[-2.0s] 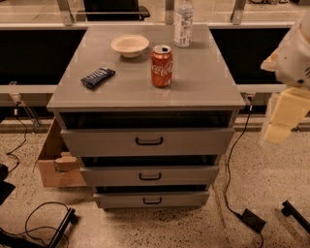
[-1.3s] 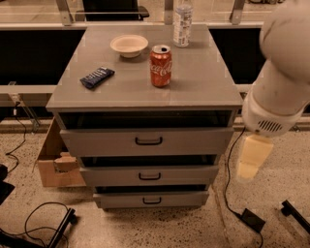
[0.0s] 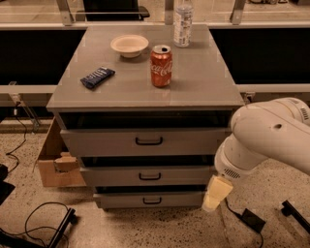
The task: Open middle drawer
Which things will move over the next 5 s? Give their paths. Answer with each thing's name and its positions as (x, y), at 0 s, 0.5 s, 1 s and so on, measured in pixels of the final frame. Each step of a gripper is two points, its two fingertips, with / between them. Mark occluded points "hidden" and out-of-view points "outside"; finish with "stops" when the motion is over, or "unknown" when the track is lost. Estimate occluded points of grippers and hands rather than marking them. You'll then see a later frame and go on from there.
gray drawer with black handle: (150, 172) (150, 172) (150, 172) (150, 172) (150, 172) (150, 172) (150, 173) (150, 173) (150, 177) (150, 180) (150, 182)
robot gripper: (207, 210)/(220, 153) (191, 218)/(204, 165) (181, 222)/(194, 172) (175, 224)/(186, 176) (172, 220)/(181, 174) (172, 213)/(178, 169) (174, 205)/(178, 168) (176, 196)/(179, 171) (183, 188)/(183, 178) (183, 192)/(184, 181) (184, 194)/(184, 183)

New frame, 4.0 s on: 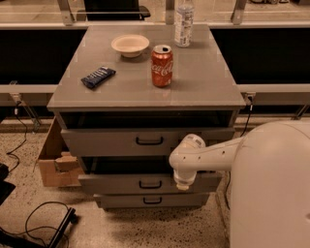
gray drawer with black handle: (150, 177) (150, 180) (150, 182) (150, 181) (150, 180) (150, 179) (149, 182) (149, 185) (149, 189) (149, 191) (150, 194)
robot gripper: (183, 188)/(183, 178) (183, 192)/(184, 181) (184, 194)/(184, 183) (183, 196)/(184, 180) (180, 208)/(184, 169) (179, 210)/(184, 169) (177, 217)/(181, 182) (176, 220)/(178, 196) (176, 212)/(177, 202) (176, 215)/(177, 204) (178, 220)/(179, 210)

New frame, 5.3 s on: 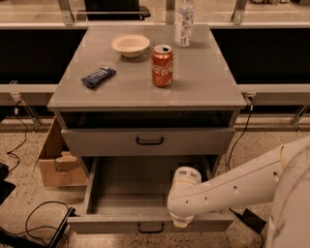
gray drawer with black handle: (150, 197) (150, 198) (150, 200) (150, 200) (150, 200) (150, 200) (150, 200) (150, 200) (150, 201) (150, 207) (150, 212)
robot gripper: (181, 226)/(182, 217) (182, 229)/(183, 220) (184, 232)/(185, 223) (185, 233)/(186, 224) (185, 234)/(186, 223) (185, 238)/(186, 219) (184, 246)/(187, 208) (184, 246)/(188, 211) (186, 246)/(189, 220) (187, 246)/(190, 233) (187, 246)/(190, 235)

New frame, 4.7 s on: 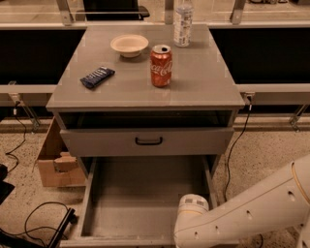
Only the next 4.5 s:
gray drawer with black handle: (150, 209) (150, 213) (151, 218) stops
robot gripper: (187, 246)/(190, 237) (187, 246)/(190, 234) (187, 246)/(190, 230) (187, 246)/(190, 229) (186, 246)/(190, 228) (189, 246)/(192, 223) (196, 246)/(198, 212) (201, 246)/(201, 205) (219, 246)/(221, 187) (238, 246)/(240, 170)

